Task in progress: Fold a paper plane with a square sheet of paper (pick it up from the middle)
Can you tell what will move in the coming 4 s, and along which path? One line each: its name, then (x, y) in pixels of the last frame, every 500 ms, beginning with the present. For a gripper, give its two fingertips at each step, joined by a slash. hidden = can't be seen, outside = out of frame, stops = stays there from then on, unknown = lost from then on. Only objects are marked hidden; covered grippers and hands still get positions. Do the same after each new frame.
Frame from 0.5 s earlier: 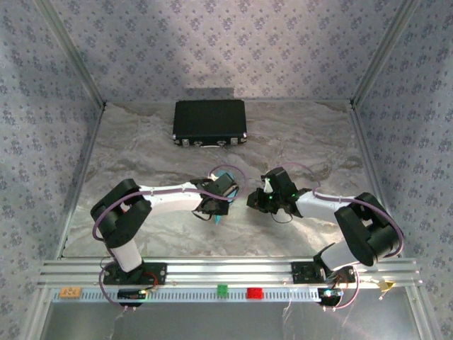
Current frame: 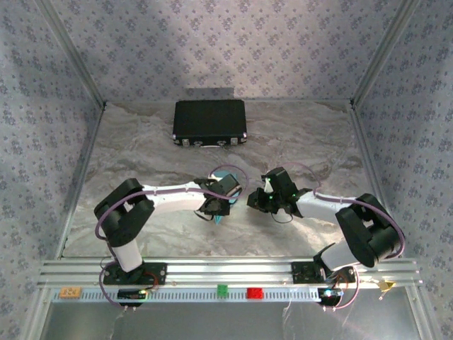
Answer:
robot's left gripper: (214, 208)/(222, 209) (214, 208)/(222, 209) (213, 209)/(222, 209) (213, 204)/(222, 204) (184, 179)/(204, 176) (122, 172)/(148, 163) (124, 169)/(148, 165) (127, 170)/(151, 167) (128, 166)/(152, 163)
robot's right gripper: (248, 203)/(250, 204) (248, 202)/(250, 203) (248, 201)/(250, 202) (251, 200)/(253, 201) (268, 173)/(281, 176) (308, 164)/(327, 167) (304, 167)/(322, 168) (302, 164)/(326, 165) (302, 164)/(326, 165)

